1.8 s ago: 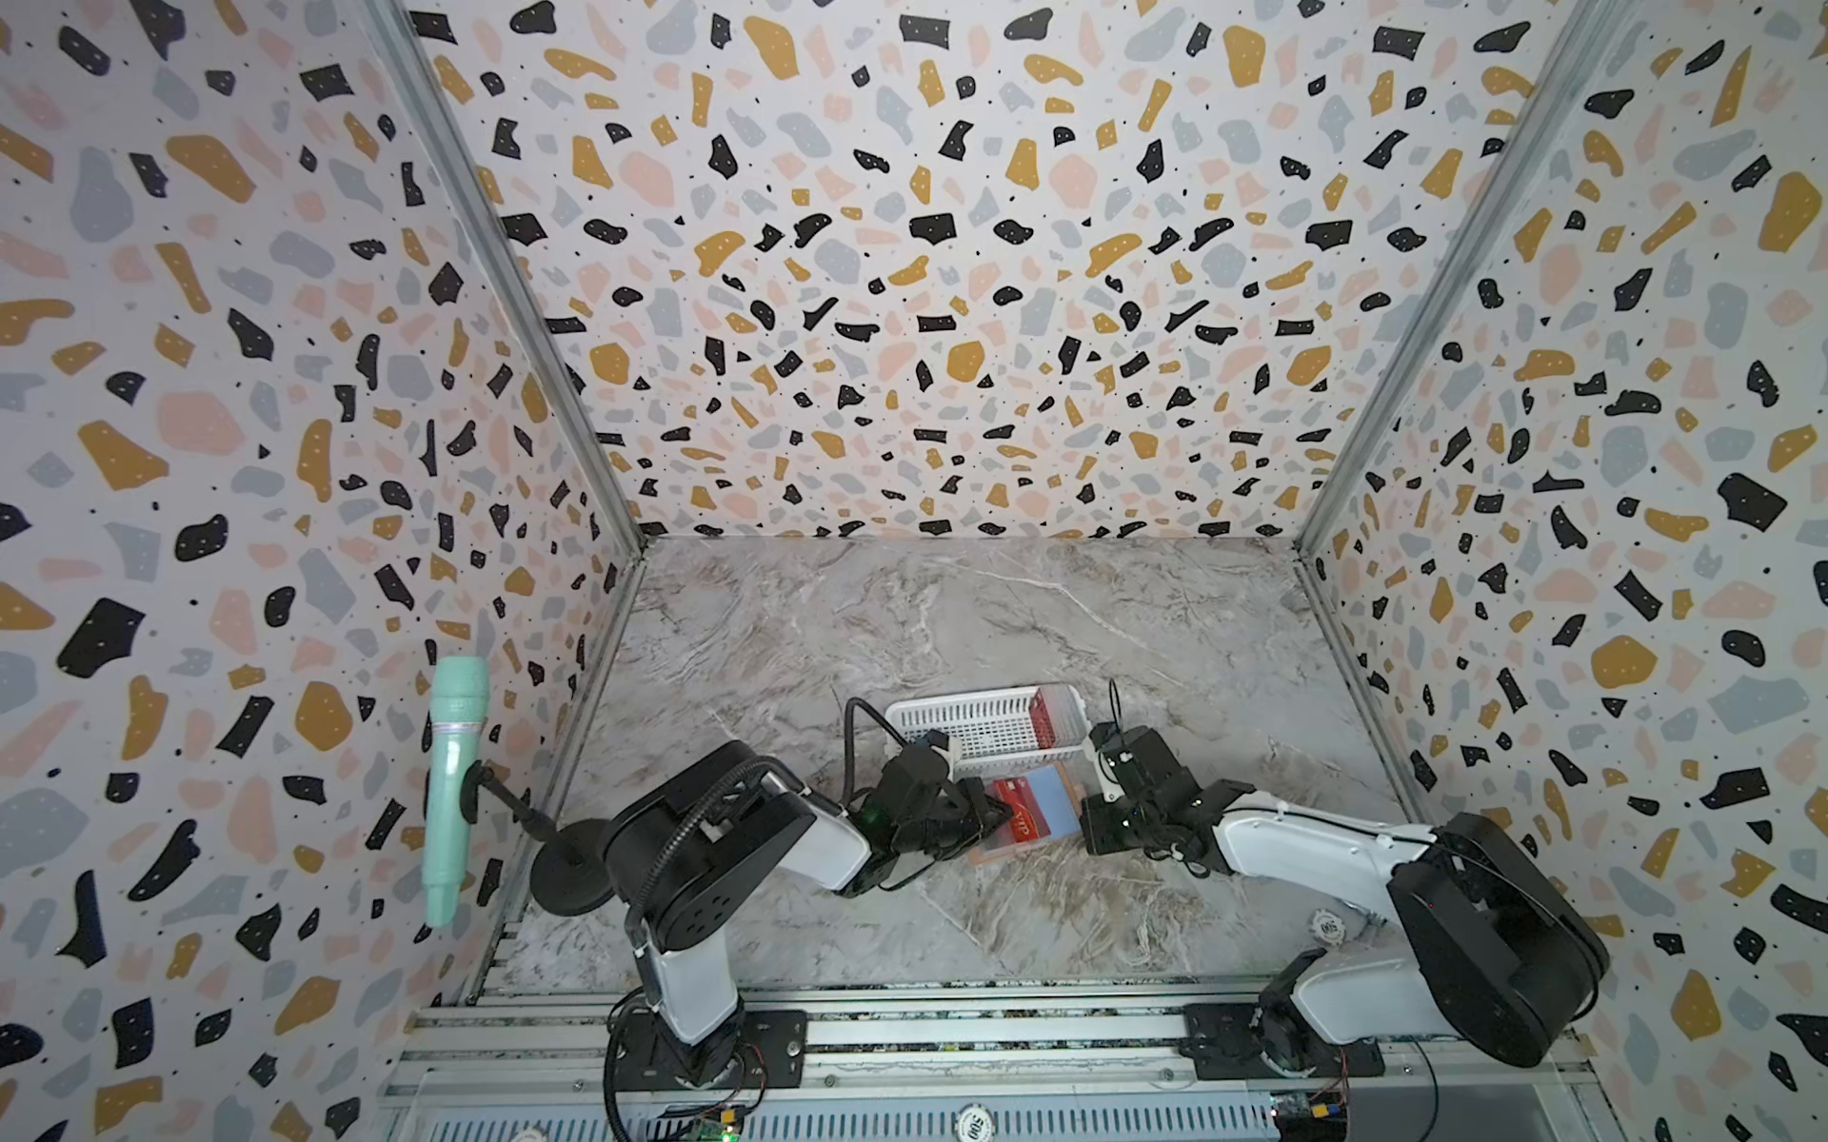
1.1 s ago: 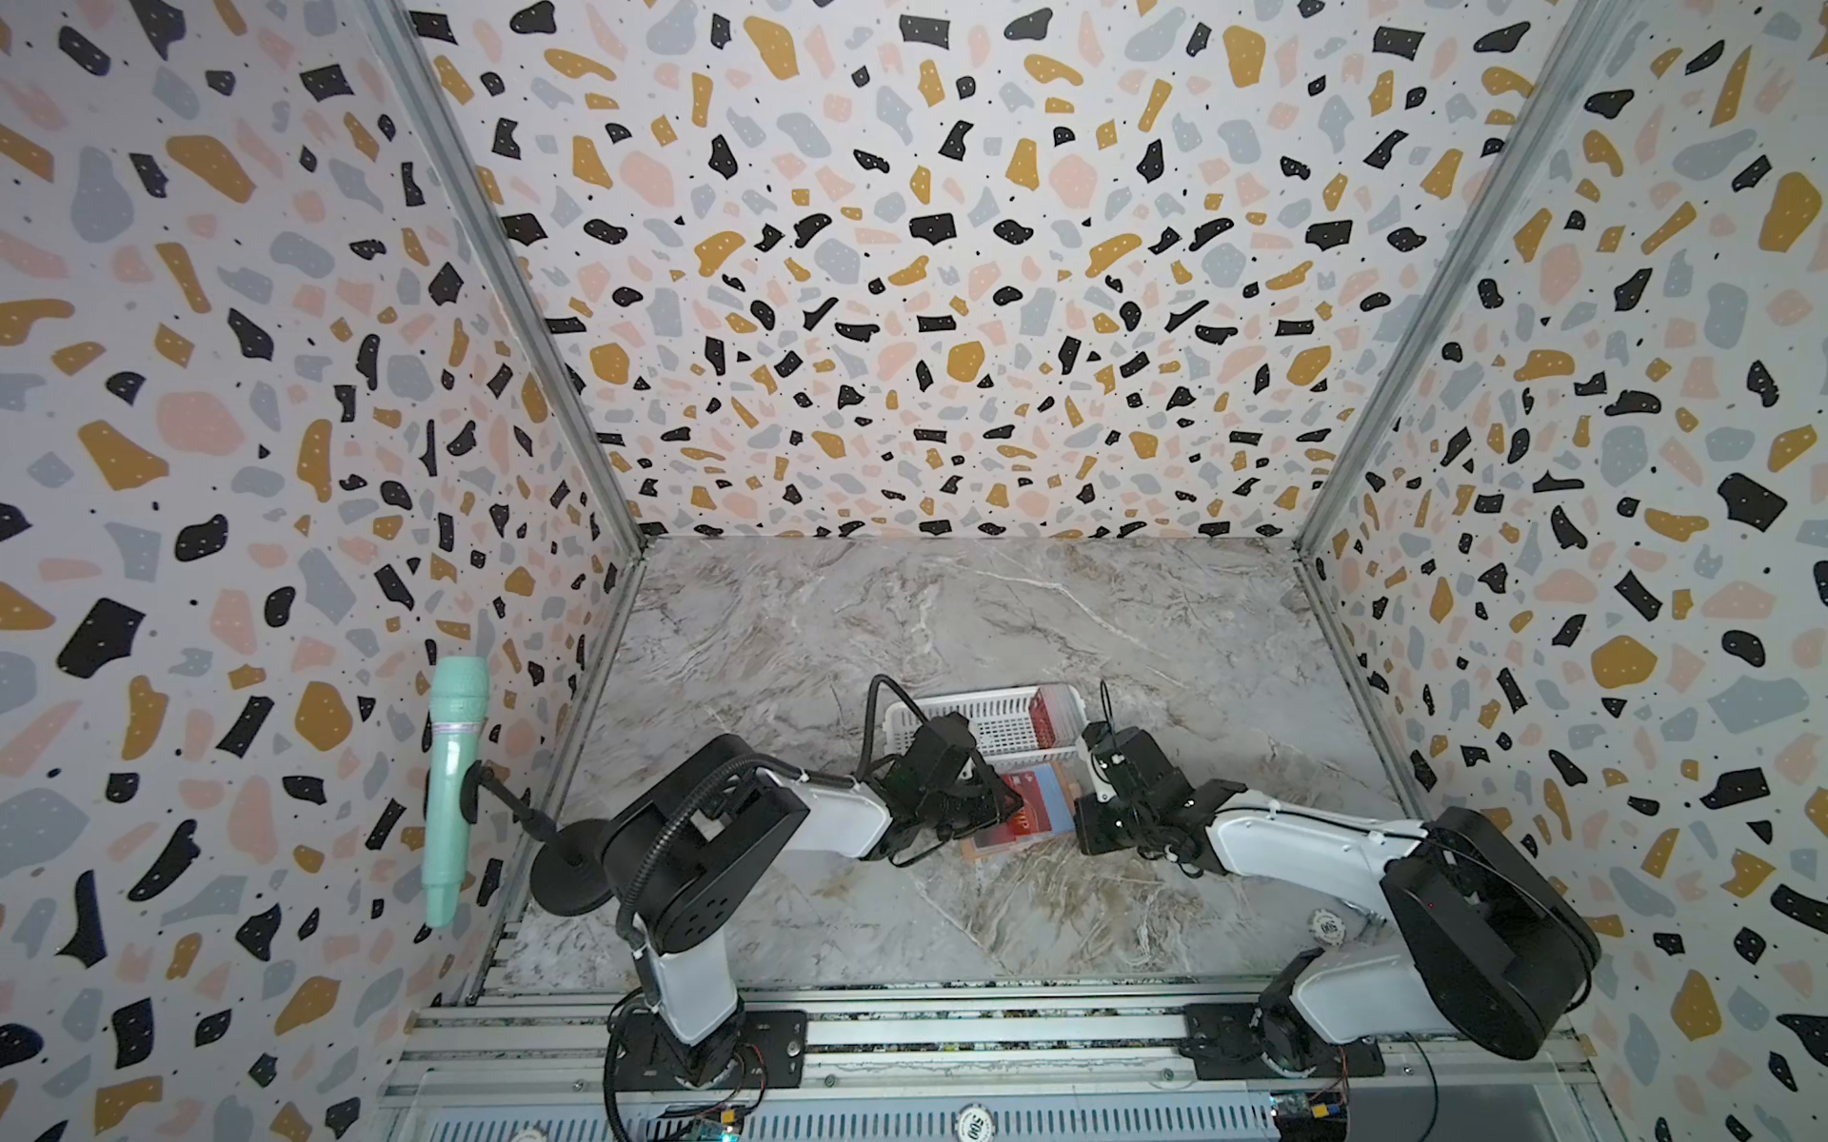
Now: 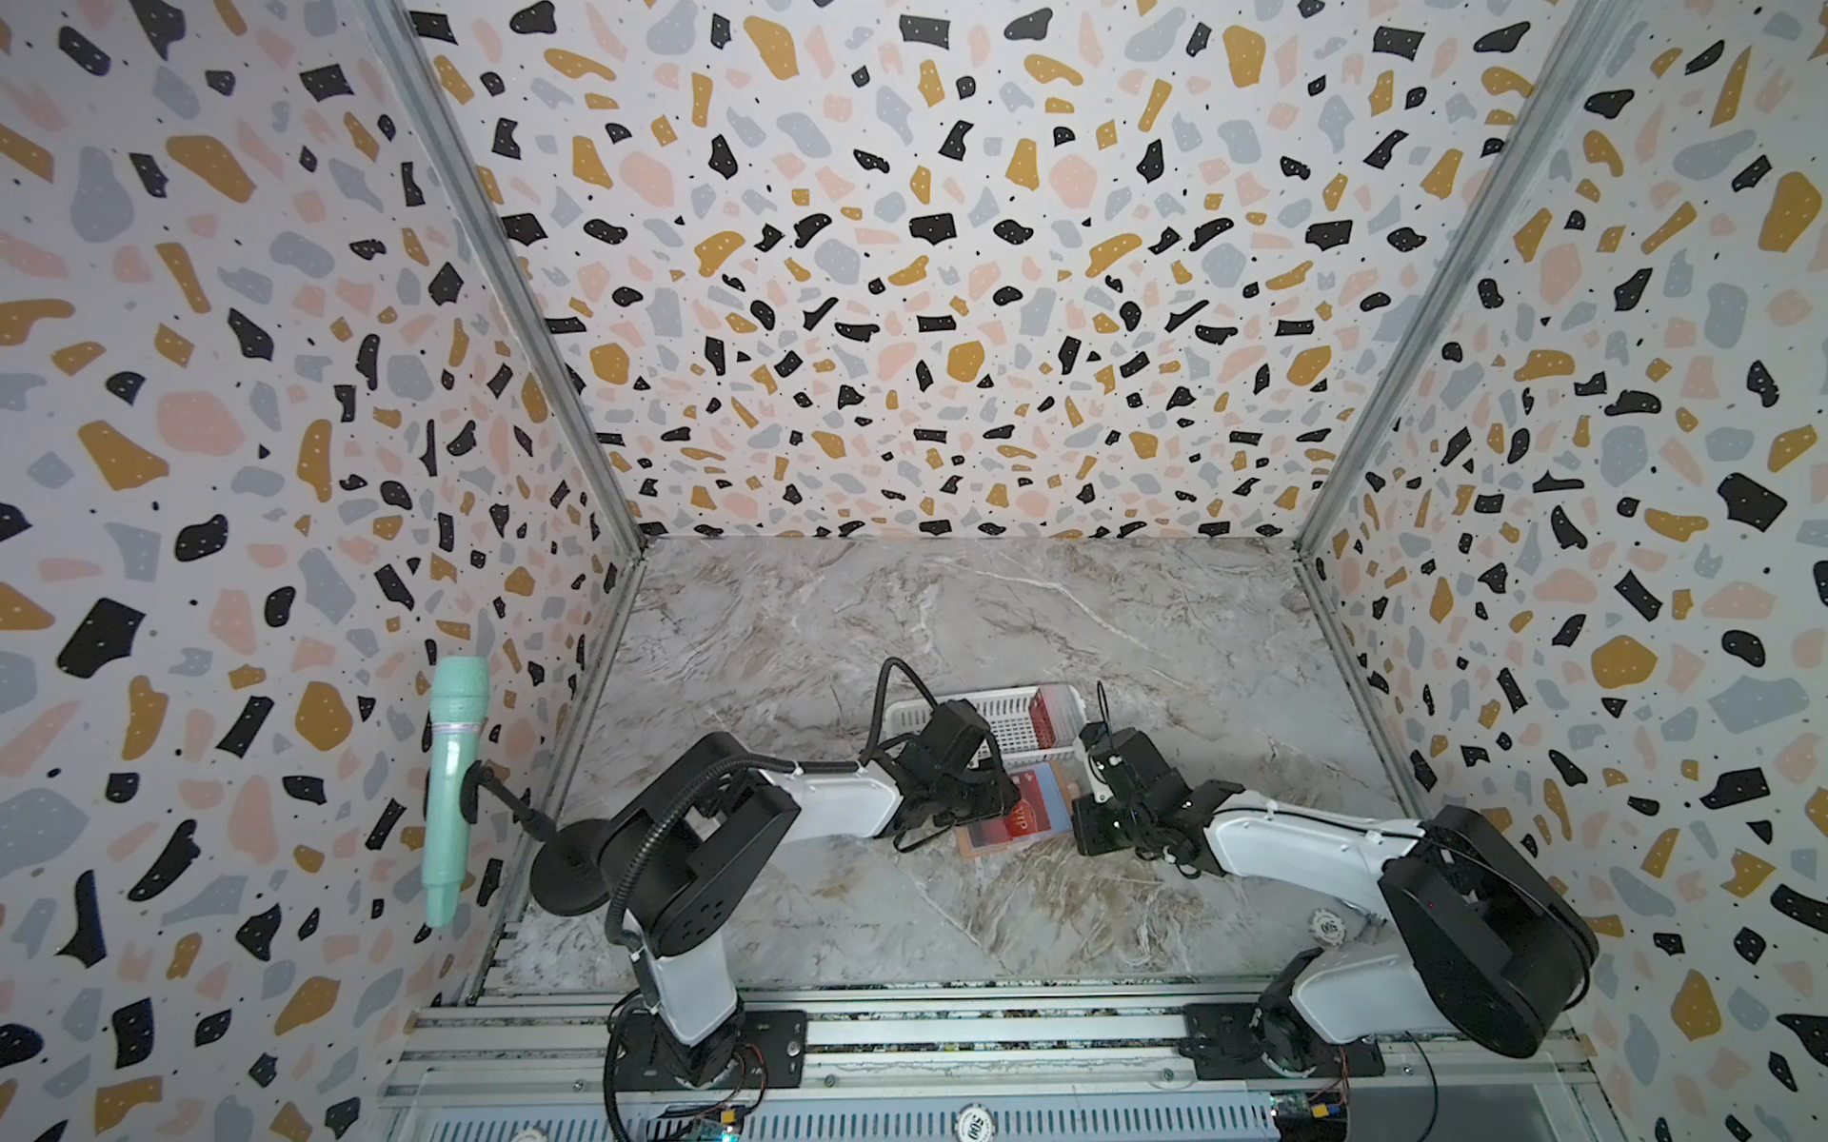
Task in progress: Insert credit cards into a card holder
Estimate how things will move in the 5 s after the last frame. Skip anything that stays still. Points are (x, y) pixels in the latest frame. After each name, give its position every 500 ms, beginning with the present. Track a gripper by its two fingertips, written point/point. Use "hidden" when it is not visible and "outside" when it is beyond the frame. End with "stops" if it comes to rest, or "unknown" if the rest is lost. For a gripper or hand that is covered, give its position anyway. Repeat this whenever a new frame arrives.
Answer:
robot's left gripper: (999, 802)/(1018, 797) (1010, 805)/(1027, 799) (1016, 807)/(1033, 801) (984, 815)/(1004, 811) (924, 827)/(954, 820) (935, 830)/(965, 823) (945, 825)/(974, 817) (975, 806)/(1002, 799) (999, 810)/(1026, 804) (1012, 816)/(1039, 811) (1022, 823)/(1040, 819)

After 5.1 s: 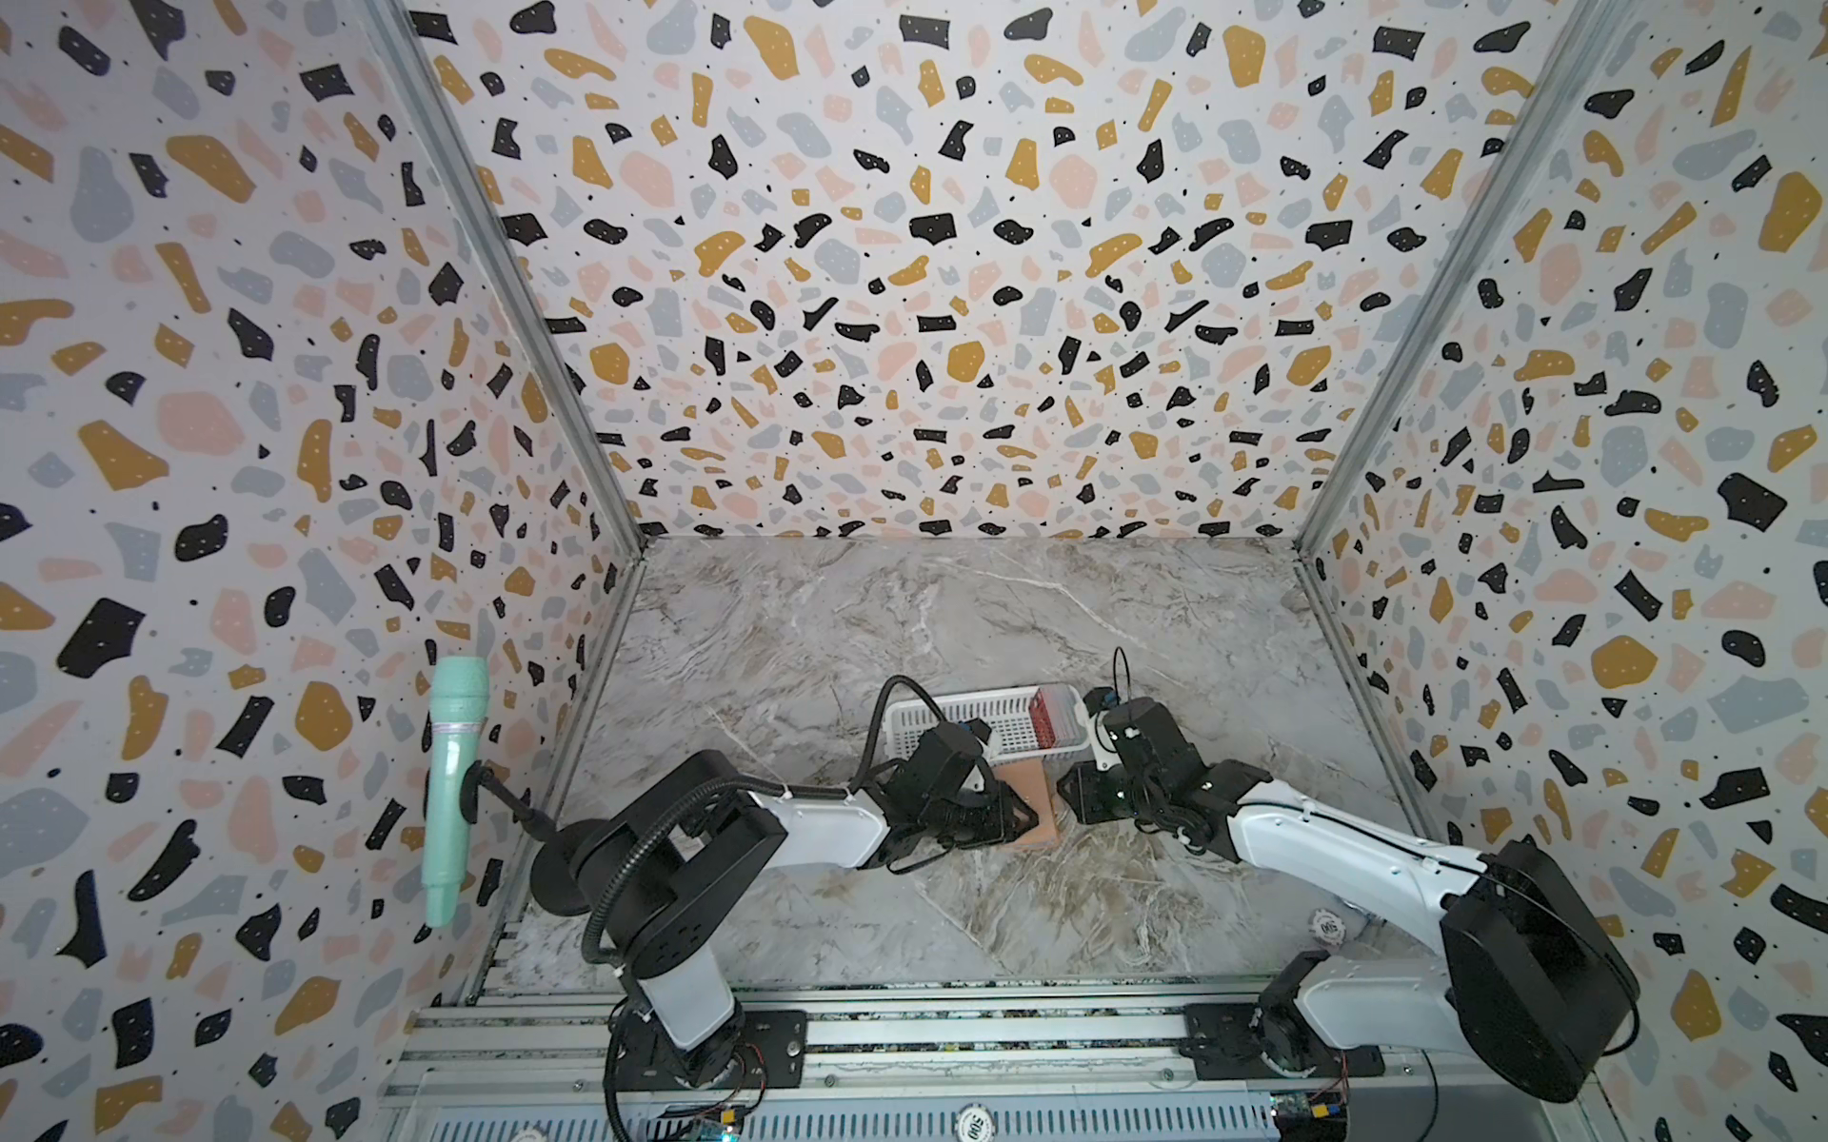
robot's left gripper: (1020, 825)/(1036, 822) (1016, 826)/(1021, 825) (1018, 827)/(1021, 827) (1018, 827)/(1021, 827) (1017, 828)/(1020, 828) (1018, 828)/(1021, 828) (1004, 818)/(1010, 816) stops
robot's right gripper: (1056, 788)/(1072, 786) (1046, 793)/(1062, 791) (1054, 793)/(1061, 792) (1048, 792)/(1049, 792) (1031, 798)/(1032, 798) stops

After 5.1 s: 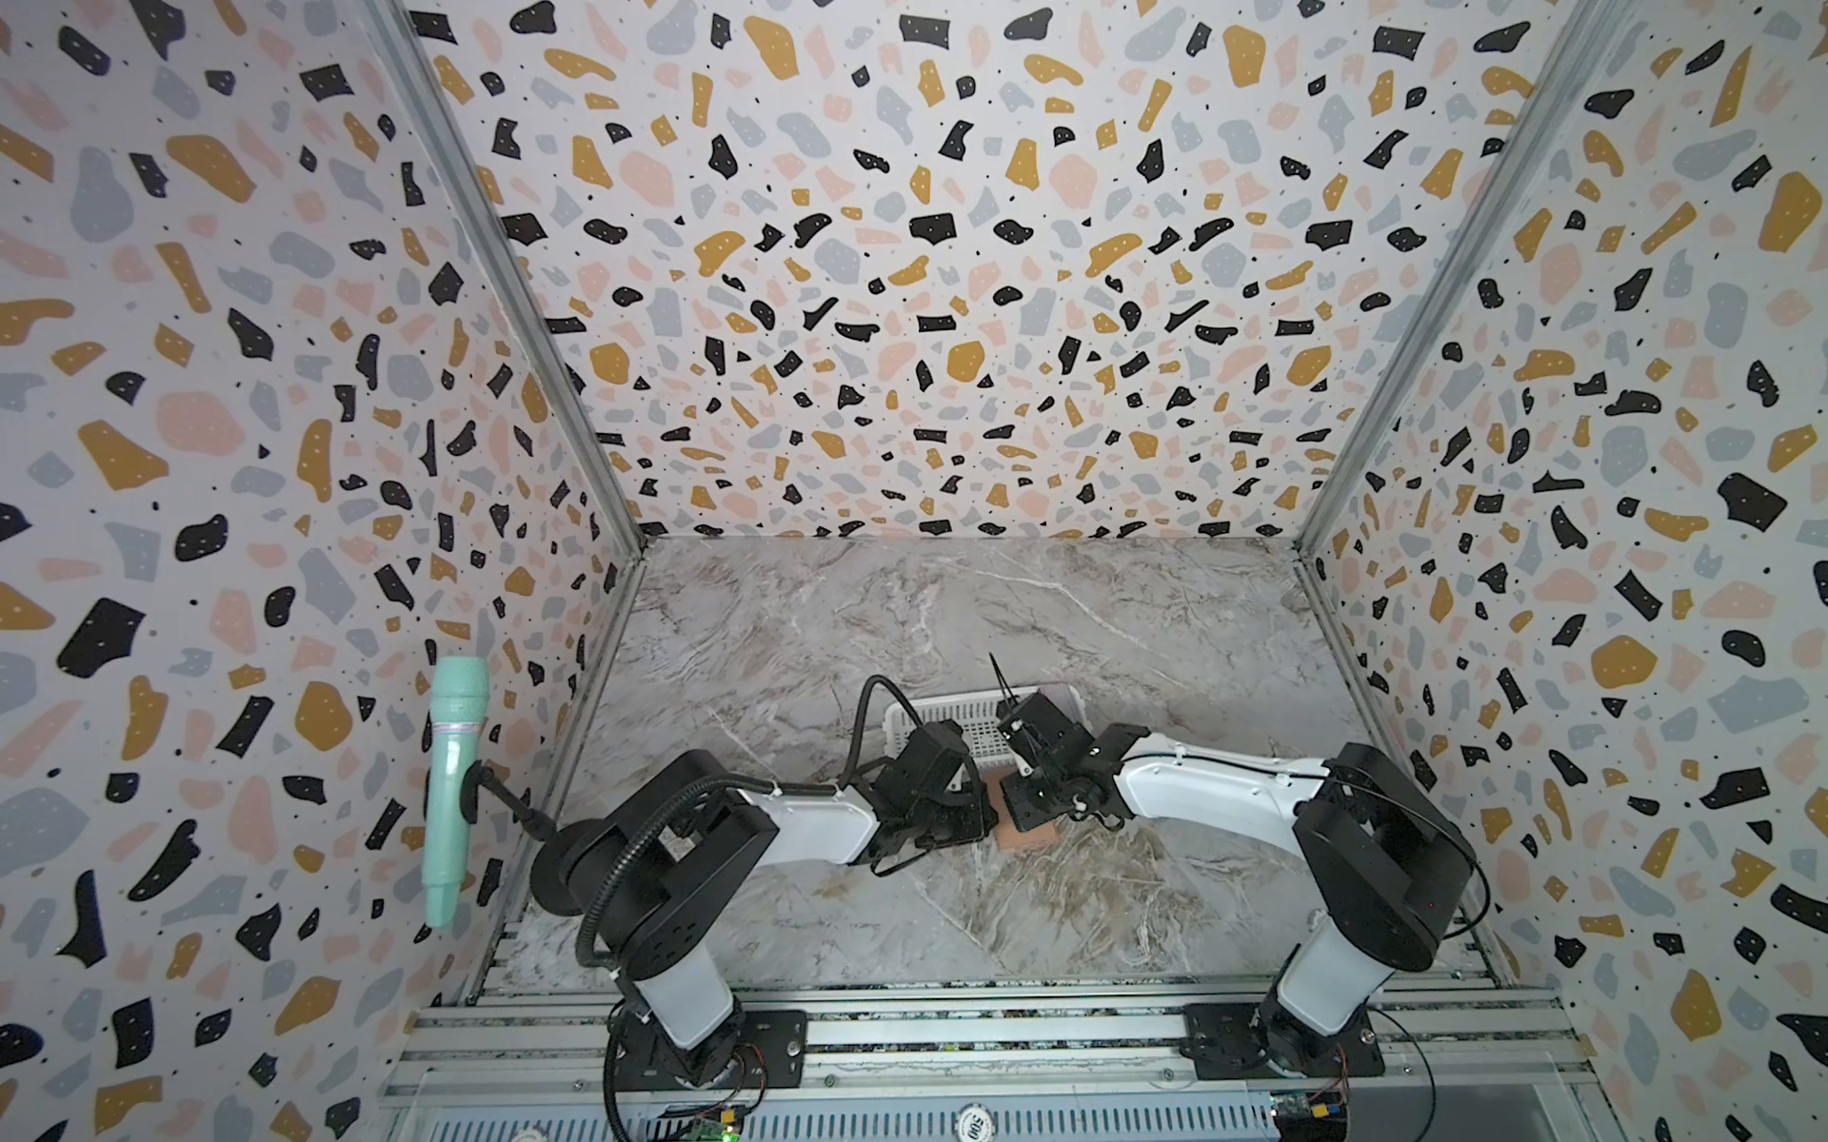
robot's left gripper: (993, 821)/(997, 821) (996, 820)/(1000, 819) (996, 820)/(1000, 819) (996, 820)/(1001, 819) (997, 820)/(1001, 819) (996, 820)/(1000, 820) (996, 821)/(1000, 820) (999, 822)/(1003, 821) (993, 807)/(1008, 805) (929, 759)/(991, 751) (827, 693)/(896, 681)
robot's right gripper: (1018, 800)/(1019, 800) (1022, 802)/(1023, 801) (1028, 798)/(1029, 798) (1028, 801)/(1029, 800) (1027, 802)/(1028, 802) (1022, 803)/(1024, 803) (1020, 805)/(1022, 804) (1005, 809)/(1022, 801) (1035, 773)/(1067, 762) (1064, 732)/(1128, 721) (1133, 686)/(1205, 689)

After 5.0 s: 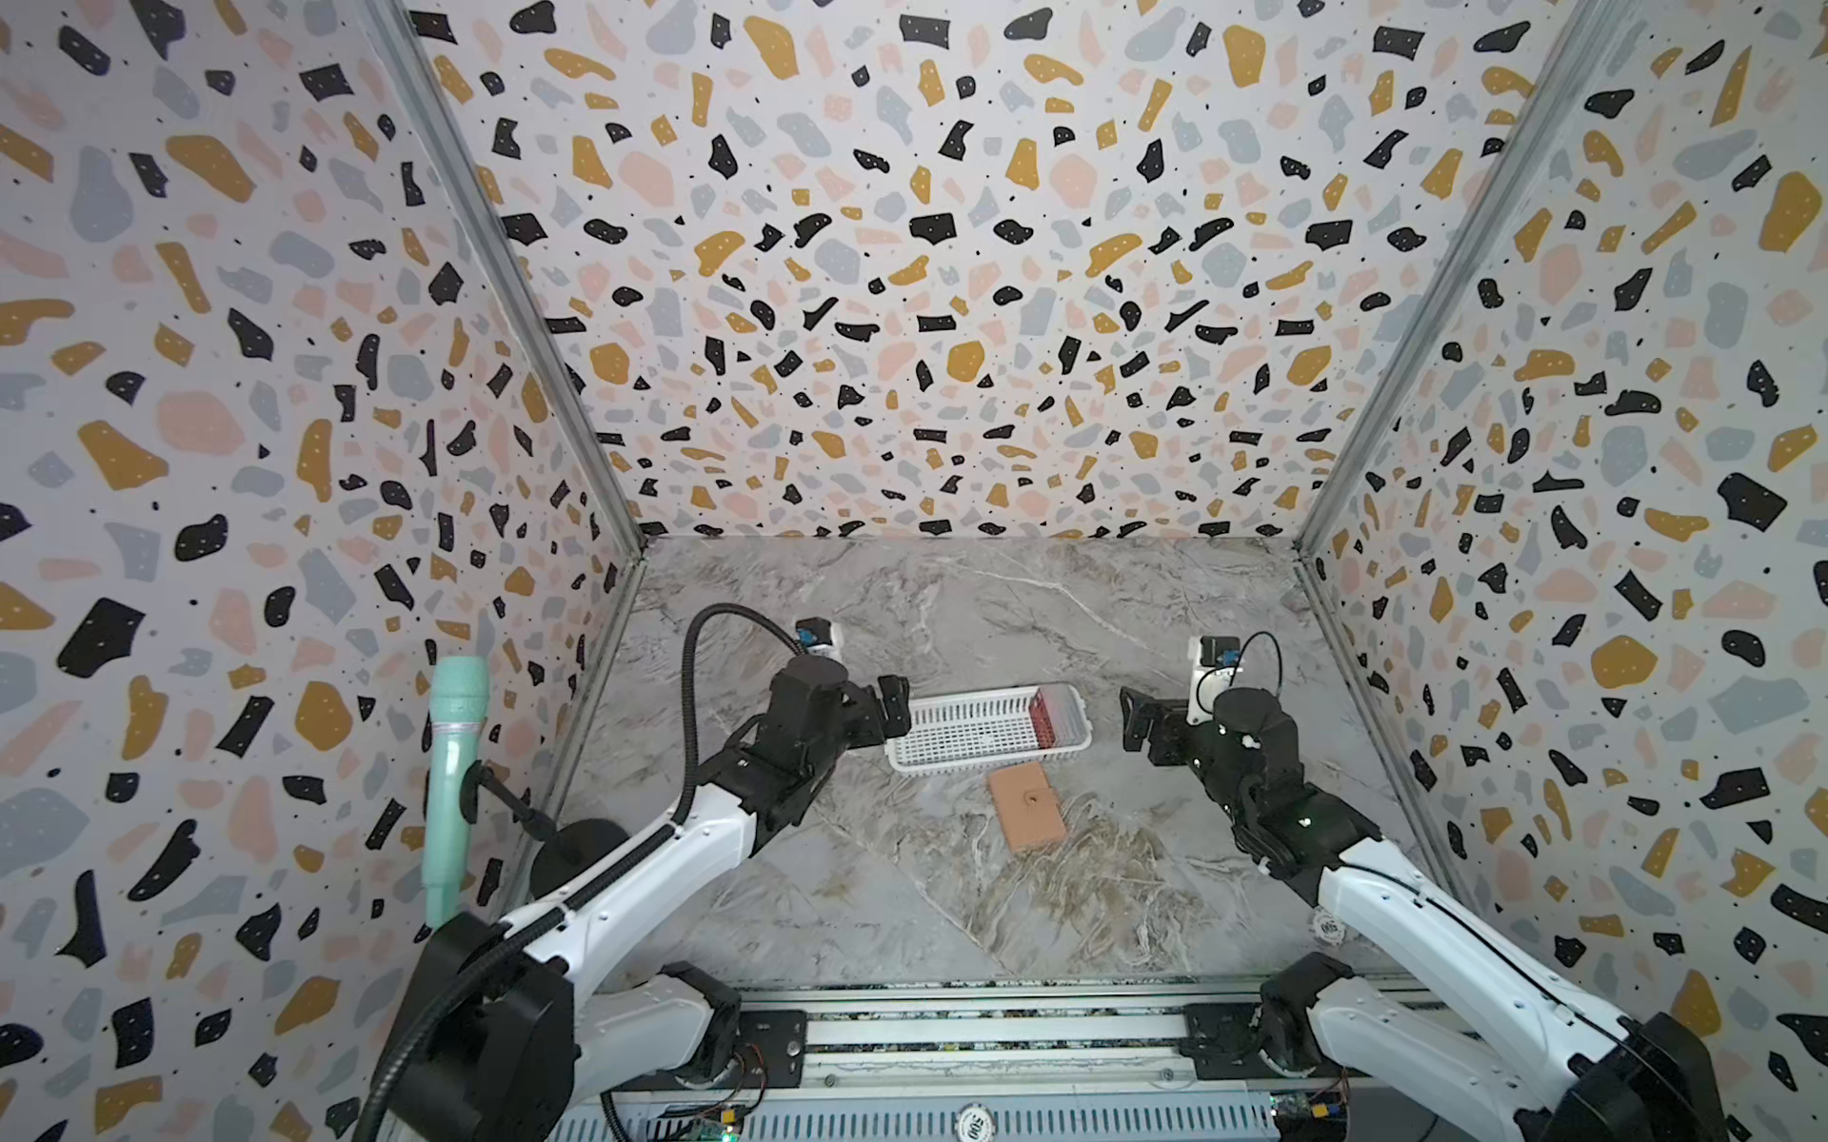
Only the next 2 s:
robot's left gripper: (836, 696)/(904, 684) (707, 692)/(785, 674) (676, 718)/(751, 699) stops
robot's right gripper: (1127, 689)/(1198, 690) (1217, 681)/(1294, 700) (1217, 710)/(1294, 724) (1194, 703)/(1268, 707) (1191, 703)/(1263, 705)

